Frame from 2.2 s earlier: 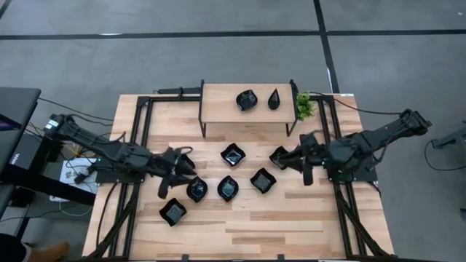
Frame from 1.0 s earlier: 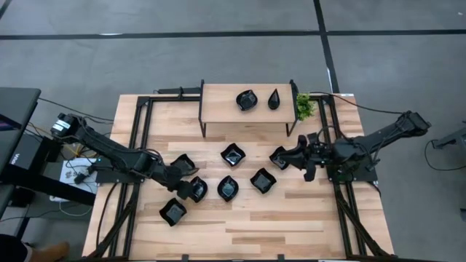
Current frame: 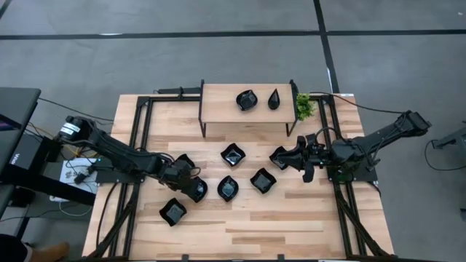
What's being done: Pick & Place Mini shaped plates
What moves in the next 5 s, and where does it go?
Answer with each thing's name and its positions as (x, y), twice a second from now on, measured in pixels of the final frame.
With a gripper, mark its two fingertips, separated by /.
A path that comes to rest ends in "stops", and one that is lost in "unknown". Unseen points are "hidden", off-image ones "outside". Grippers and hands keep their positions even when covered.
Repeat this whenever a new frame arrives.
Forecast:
black leaf-shaped mini plate: (197, 189) (198, 190) (199, 191) (200, 192) (211, 168) (214, 143) (213, 134) stops
robot's left gripper: (187, 190)/(192, 192) (188, 190)/(192, 192) (190, 191)/(191, 191) (192, 191)/(192, 191) (204, 171)/(204, 171) (206, 130)/(206, 130) (207, 132)/(207, 132) (205, 129)/(205, 129) stops
robot's right gripper: (281, 158)/(280, 156) (281, 158)/(280, 155) (281, 158)/(280, 155) (281, 158)/(280, 155) (273, 158)/(272, 156) (240, 146)/(240, 146) (223, 130)/(225, 127) (219, 130)/(221, 126) (218, 133)/(219, 128) stops

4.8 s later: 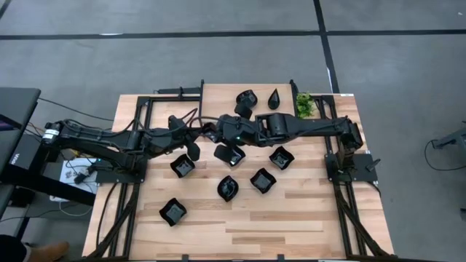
black leaf-shaped mini plate: (211, 132) (211, 132) (212, 132) (212, 132) (213, 132) (219, 124) (226, 114) (233, 104) (240, 99) (245, 94) (245, 97)
robot's left gripper: (205, 128)/(205, 128) (205, 129)/(205, 129) (206, 129)/(206, 129) (206, 129)/(206, 129) (206, 130)/(206, 130) (206, 130)/(208, 133) (198, 123)/(201, 129) (200, 131)/(202, 137) (197, 137)/(198, 143) (191, 140)/(192, 146) (192, 141)/(193, 147)
robot's right gripper: (216, 133)/(218, 128) (217, 133)/(218, 131) (217, 133)/(218, 130) (217, 131)/(219, 127) (219, 129)/(219, 129) (219, 130)/(219, 130) (229, 123)/(229, 123) (242, 90)/(242, 90) (252, 80)/(252, 80) (252, 88)/(252, 88) (251, 90)/(251, 90)

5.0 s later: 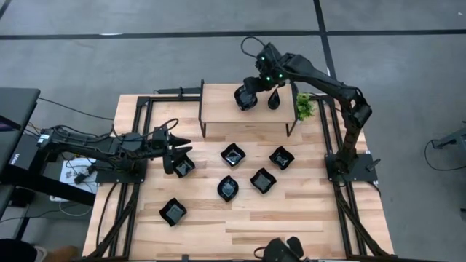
robot's left gripper: (192, 141)/(193, 147) (192, 141)/(193, 147) (192, 141)/(193, 147) (192, 141)/(193, 147) (192, 141)/(193, 147) (192, 141)/(193, 147) (192, 141)/(193, 147) (192, 141)/(193, 147) (193, 147)/(192, 154) stops
robot's right gripper: (251, 90)/(251, 90) (254, 94)/(254, 94) (252, 94)/(252, 94) (252, 95)/(252, 95) (252, 95)/(252, 95) (249, 97)/(253, 96) (250, 97)/(254, 96) (245, 120)/(246, 120) (256, 138)/(256, 138) (236, 181)/(236, 181) (235, 189)/(235, 189)

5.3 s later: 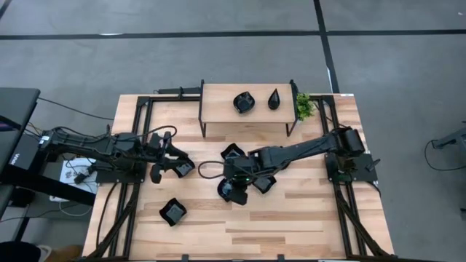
robot's left gripper: (188, 155)/(187, 162) (182, 161)/(180, 168) (182, 164)/(179, 171) (181, 166)/(178, 173) stops

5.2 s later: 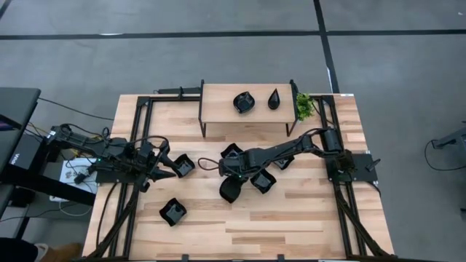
black leaf-shaped mini plate: (230, 190) (227, 184) (227, 149) (235, 108) (240, 98) (241, 102) stops
robot's right gripper: (232, 184)/(232, 184) (229, 181)/(229, 181) (234, 138)/(234, 138) (241, 100)/(241, 100) (248, 89)/(248, 89) (246, 96)/(246, 96) (249, 95)/(249, 95) (249, 95)/(249, 95) (250, 97)/(253, 96) (254, 98)/(256, 96) (258, 117)/(258, 117)

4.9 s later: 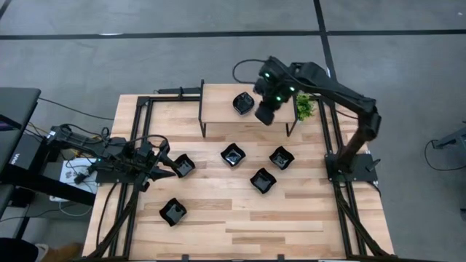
robot's right gripper: (255, 112)/(255, 112) (279, 141)/(279, 141) (291, 161)/(294, 160) (290, 168)/(295, 167) (289, 168)/(293, 168) (284, 164)/(291, 166) (285, 166)/(292, 169) (289, 159)/(295, 162) (283, 164)/(289, 167) stops

